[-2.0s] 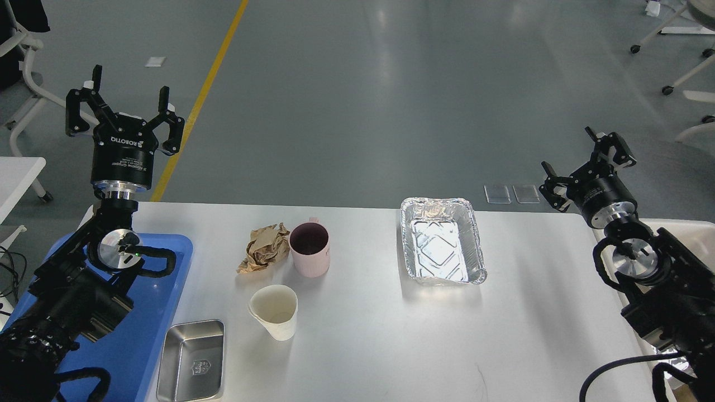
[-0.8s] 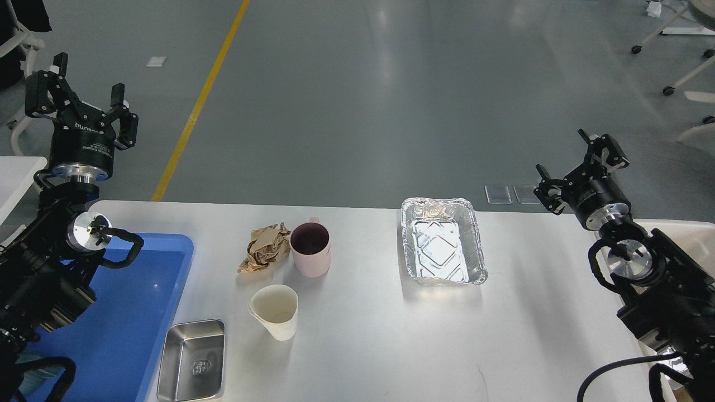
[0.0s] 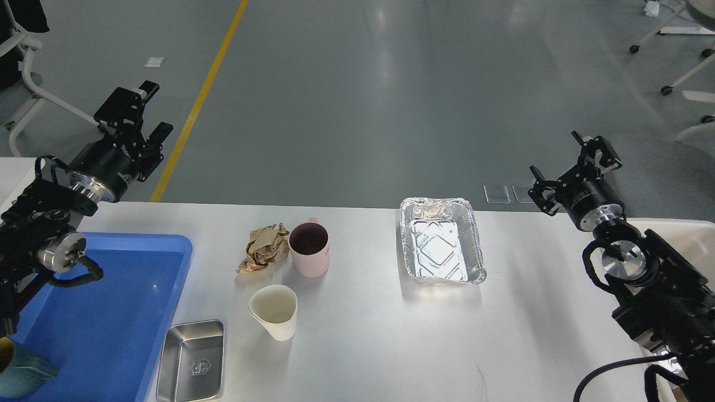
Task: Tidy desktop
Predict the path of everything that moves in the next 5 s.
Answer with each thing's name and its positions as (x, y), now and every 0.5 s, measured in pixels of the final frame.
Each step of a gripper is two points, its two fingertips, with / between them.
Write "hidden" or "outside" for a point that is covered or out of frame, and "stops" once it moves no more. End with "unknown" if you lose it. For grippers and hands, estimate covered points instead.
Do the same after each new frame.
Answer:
robot's left gripper: (156, 80)/(170, 118) (36, 23)/(61, 66) (98, 85)/(110, 122) (126, 134)/(112, 158) (66, 152)/(45, 173) outside (47, 192)/(8, 216) (54, 172)/(11, 196) (71, 175)/(30, 199) (156, 180)/(123, 203) (267, 202)/(235, 215)
robot's right gripper: (570, 130)/(533, 162) (567, 131)/(530, 163) (565, 131)/(527, 163) (567, 135)/(529, 167) (560, 136)/(523, 167) (560, 138)/(523, 170) (557, 139)/(521, 170) (558, 142)/(522, 174) (558, 144)/(521, 175) (558, 150)/(523, 181) (556, 154)/(521, 185)

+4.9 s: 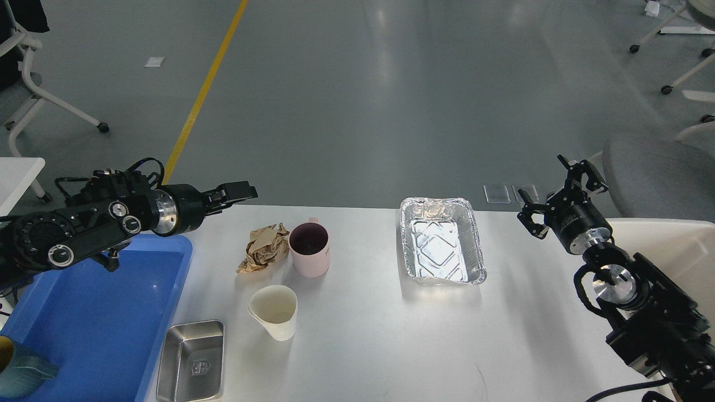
pink mug: (309, 248) (310, 248) (314, 248) (315, 249) (316, 250) (315, 250) (299, 238) (200, 222) (123, 244) (57, 277) (58, 319)
robot's left gripper: (253, 191)/(220, 205) (285, 231)/(254, 239) (321, 239)/(292, 245) (302, 243)/(285, 248) (287, 245)/(287, 245) (287, 250)/(287, 250) (270, 232)/(270, 232) (168, 213)/(168, 213) (54, 201)/(54, 201) outside outside

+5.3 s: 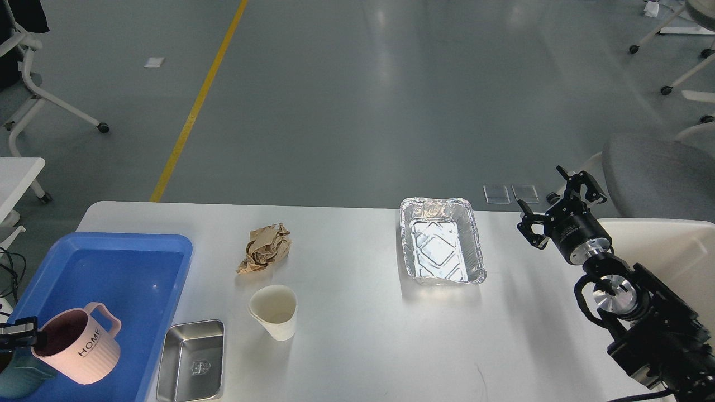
pink mug: (78, 345) (83, 357) (83, 363) (84, 369) (84, 369) (84, 369) (84, 369) (84, 369) (84, 369) (84, 369) (89, 375)
robot's left gripper: (39, 336)/(39, 336) (47, 352)/(46, 352) (62, 343)/(30, 352) (83, 310)/(37, 323) (98, 268)/(56, 281) (55, 239)/(10, 254) (32, 188)/outside (129, 249)/(87, 262) (164, 314)/(124, 319) (172, 336)/(135, 343) (176, 342)/(143, 346)

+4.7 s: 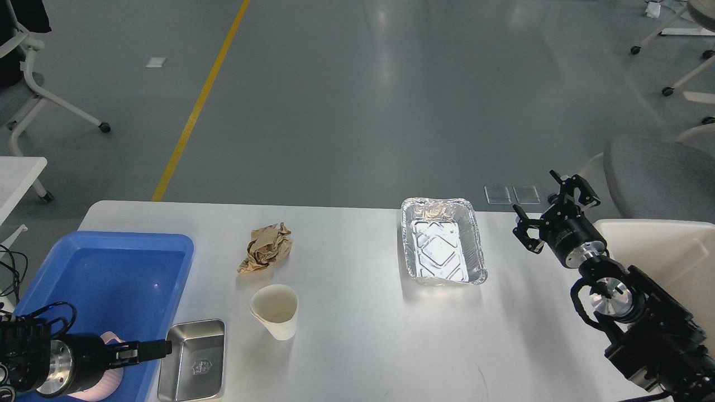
pink mug: (86, 369) (92, 381) stops
stainless steel tray: (192, 361) (192, 361) (192, 361) (193, 360) (197, 354) (167, 316) (140, 238) (85, 211) (75, 236) (84, 268) (109, 280)
robot's left gripper: (169, 346)/(135, 351) (179, 340)/(146, 344) (172, 345)/(156, 347) (170, 360)/(161, 362) (168, 359)/(168, 359) (145, 322)/(145, 322) (110, 231)/(110, 231) (48, 202)/(48, 202) (40, 242)/(40, 242) (40, 279)/(40, 279) (88, 290)/(85, 293)

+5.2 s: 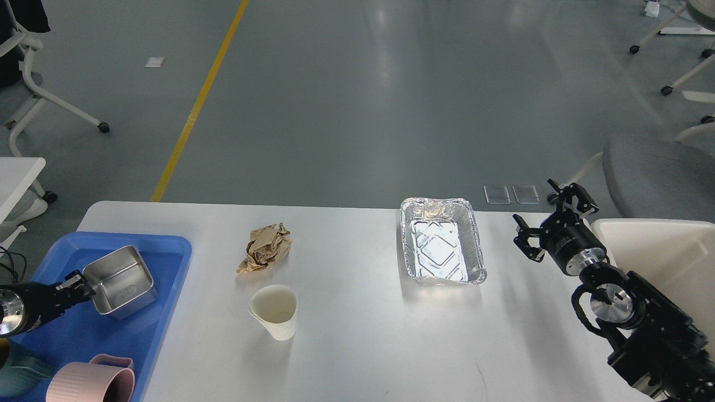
robot's left gripper: (91, 288)/(84, 295) (100, 270)/(73, 296) (141, 206)/(123, 230) (172, 110)/(157, 135) (116, 37)/(143, 85) (107, 70)/(146, 109) (105, 67)/(146, 106) (109, 76)/(149, 115) (113, 85)/(151, 123) (106, 102)/(142, 140) (104, 108)/(140, 145)
robot's right gripper: (547, 178)/(516, 210) (547, 178)/(515, 210) (546, 178)/(515, 210) (546, 177)/(515, 209) (554, 174)/(527, 208) (537, 185)/(535, 226) (617, 204)/(646, 240) (678, 176)/outside (591, 221)/(624, 249) (459, 257)/(479, 294) (437, 261)/(450, 296)

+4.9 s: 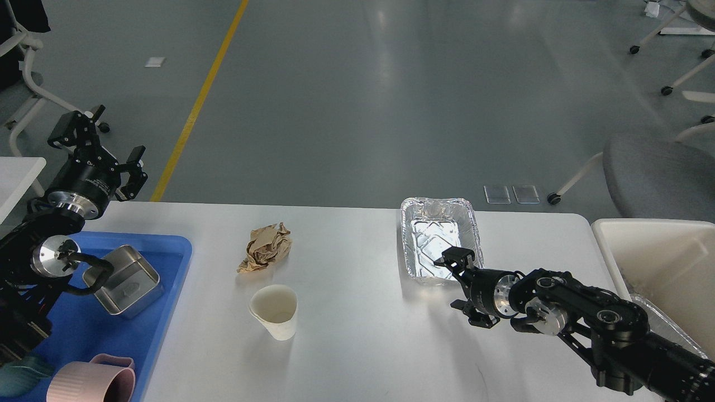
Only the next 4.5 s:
aluminium foil tray: (442, 240) (439, 238) (437, 235) (433, 236) (435, 234) (493, 221) (533, 220) (503, 255) (447, 298) (446, 296)
robot's left gripper: (104, 108)/(140, 145) (105, 109)/(141, 146) (103, 108)/(140, 145) (103, 111)/(139, 148) (103, 115)/(139, 151) (106, 116)/(141, 153) (108, 120)/(143, 157) (109, 115)/(139, 154) (98, 116)/(127, 155) (105, 122)/(125, 157)
robot's right gripper: (435, 261)/(450, 298) (447, 249)/(458, 273) (440, 266)/(447, 283) (447, 272)/(447, 272) (445, 274)/(445, 274) (529, 258)/(529, 258) (583, 238)/(583, 238) (536, 267)/(536, 267) (488, 292)/(488, 292) (487, 289)/(487, 289)

